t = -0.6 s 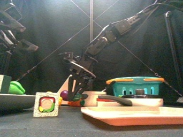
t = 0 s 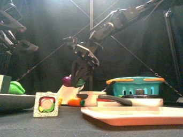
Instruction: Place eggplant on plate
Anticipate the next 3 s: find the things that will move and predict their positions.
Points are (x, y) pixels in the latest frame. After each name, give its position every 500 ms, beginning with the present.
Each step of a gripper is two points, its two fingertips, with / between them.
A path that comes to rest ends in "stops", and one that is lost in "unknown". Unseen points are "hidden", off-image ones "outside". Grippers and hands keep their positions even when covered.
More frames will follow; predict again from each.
purple toy eggplant: (73, 82) (94, 77) (124, 79) (159, 87) (169, 100) (172, 104) (172, 104)
pink rectangular plate: (137, 115) (137, 115) (137, 115) (137, 115) (137, 115) (138, 115) (140, 116)
left gripper: (25, 29)/(38, 48) (26, 30)/(38, 49) (26, 31)/(38, 50) (26, 33)/(37, 51) stops
right gripper: (73, 87)/(77, 85) (94, 81)/(98, 79) (123, 83)/(127, 81) (158, 91)/(162, 88) (171, 106)/(173, 103) (173, 111)/(178, 108) (170, 110)/(181, 107)

